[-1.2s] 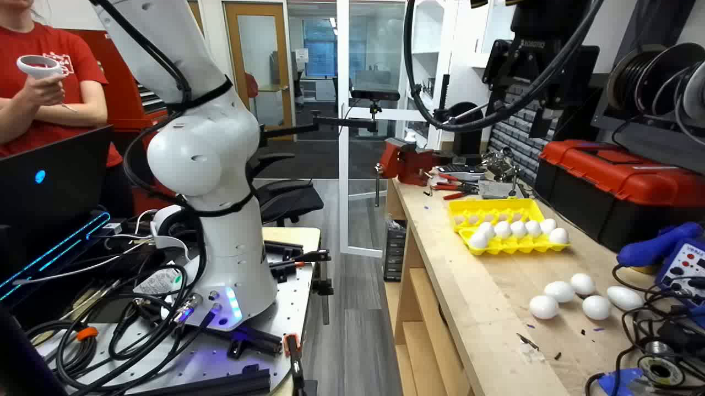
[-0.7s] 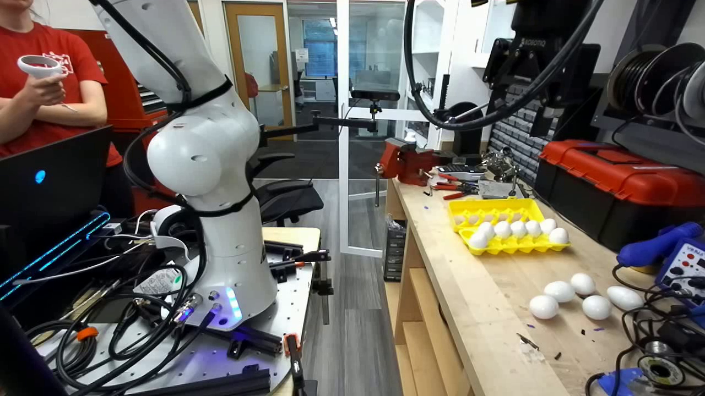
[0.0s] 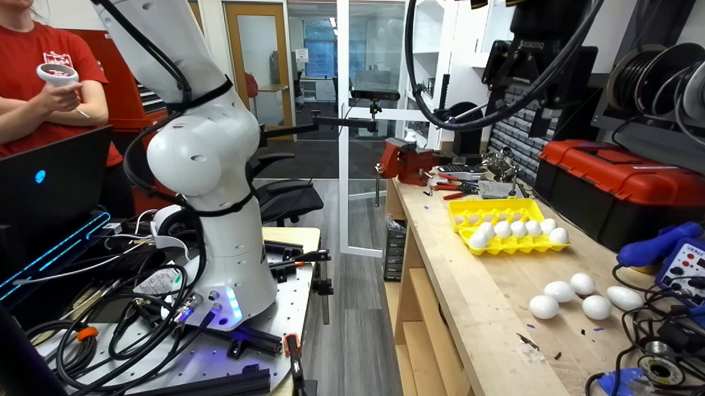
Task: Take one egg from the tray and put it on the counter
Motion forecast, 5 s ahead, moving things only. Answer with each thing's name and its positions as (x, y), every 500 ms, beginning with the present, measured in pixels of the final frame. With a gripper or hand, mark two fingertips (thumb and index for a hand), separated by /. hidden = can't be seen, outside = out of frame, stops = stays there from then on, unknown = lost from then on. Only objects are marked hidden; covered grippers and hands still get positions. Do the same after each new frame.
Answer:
human hand holding controller on the right: (79, 84)/(78, 97) (112, 94)/(110, 104) (136, 103)/(135, 110) (138, 98)/(136, 106) (87, 81)/(84, 93) (73, 88)/(71, 100) (93, 109)/(90, 117) (78, 89)/(75, 98) (55, 58)/(53, 69) (65, 73)/(63, 84) (70, 85)/(67, 95)
human hand on the left: outside outside (3, 95)/(3, 111) (4, 93)/(4, 108) outside (9, 103)/(1, 111) (9, 105)/(1, 115) (12, 109)/(3, 123) (17, 112)/(6, 132) (20, 112)/(8, 134) outside
gripper: (537, 137)/(495, 120) (523, 146)/(485, 130) (512, 153)/(482, 140) (505, 161)/(481, 149) (505, 163)/(481, 151) (503, 167)/(480, 155) (494, 183)/(474, 170) (493, 208)/(475, 193) (492, 213)/(474, 198) (484, 223)/(467, 207) (482, 236)/(465, 219)

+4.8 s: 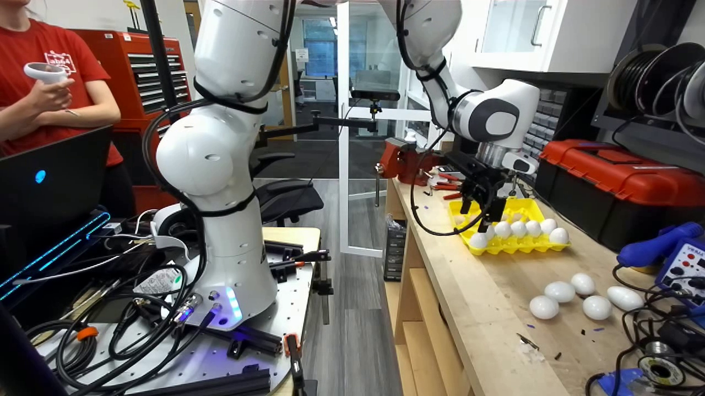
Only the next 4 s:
white egg: (478, 241) (478, 241) (479, 241) (480, 242) (484, 239) (494, 241) (510, 254) (510, 271) (532, 270)
human hand holding controller on the right: (70, 81)/(68, 92) (65, 89)/(63, 100) (58, 89)/(57, 100) (58, 78)/(56, 89) (43, 64)/(42, 75) (36, 69)/(35, 80) (43, 93)/(42, 103) (45, 97)/(42, 106) (29, 68)/(24, 80)
human hand on the left: outside outside outside (22, 113)/(7, 134) (13, 111)/(3, 126) (8, 111)/(1, 125) (9, 116)/(2, 132) outside (8, 109)/(1, 122)
gripper: (482, 232)/(465, 215) (484, 242)/(467, 225) (489, 254)/(472, 236) (489, 251)/(478, 238) (490, 247)/(480, 237) (505, 241)/(495, 232) (520, 259)/(509, 250) (517, 276)/(507, 266) (537, 276)/(520, 261)

